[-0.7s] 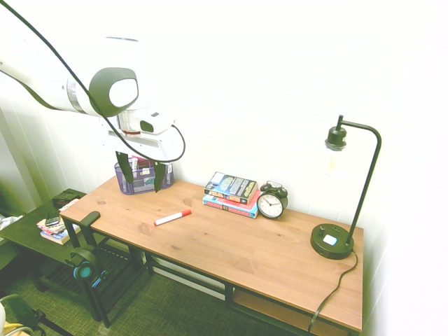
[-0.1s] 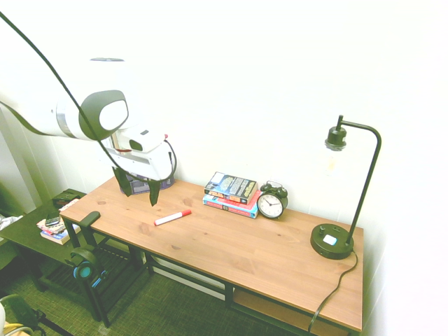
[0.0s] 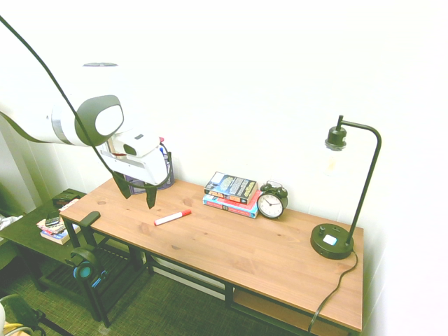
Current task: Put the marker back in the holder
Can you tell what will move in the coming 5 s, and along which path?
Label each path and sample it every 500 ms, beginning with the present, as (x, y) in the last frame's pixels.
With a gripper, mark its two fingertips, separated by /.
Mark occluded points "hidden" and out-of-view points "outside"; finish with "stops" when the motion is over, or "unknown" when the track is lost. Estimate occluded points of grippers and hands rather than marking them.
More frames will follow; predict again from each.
white marker with red cap: (172, 218) (172, 218) (172, 218) (172, 218) (172, 218) (173, 219) (174, 220) (156, 196) (120, 145) (99, 130) (92, 144)
gripper: (152, 203)/(130, 195) (147, 223)/(131, 213) (158, 226)/(144, 212) (165, 227)/(153, 214) (168, 229)/(156, 215) (168, 227)/(159, 218) (165, 223)/(162, 220) (150, 206)/(149, 205) (106, 147)/(105, 145) (77, 112)/(77, 110) (76, 140)/(77, 138)

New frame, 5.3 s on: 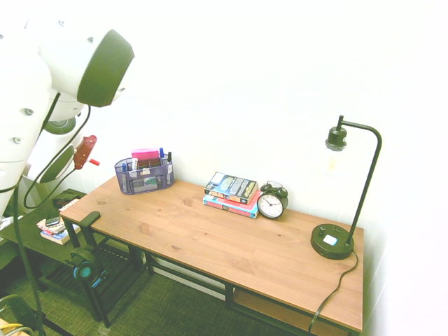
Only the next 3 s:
white marker with red cap: (84, 158) (105, 163) (110, 162) (113, 161) hidden hidden hidden
gripper: (73, 154)/(74, 152) (91, 159)/(92, 157) (99, 156)/(100, 154) (101, 155)/(102, 153) (105, 159)/(106, 157) (110, 160)/(111, 158) (113, 159)/(115, 157)

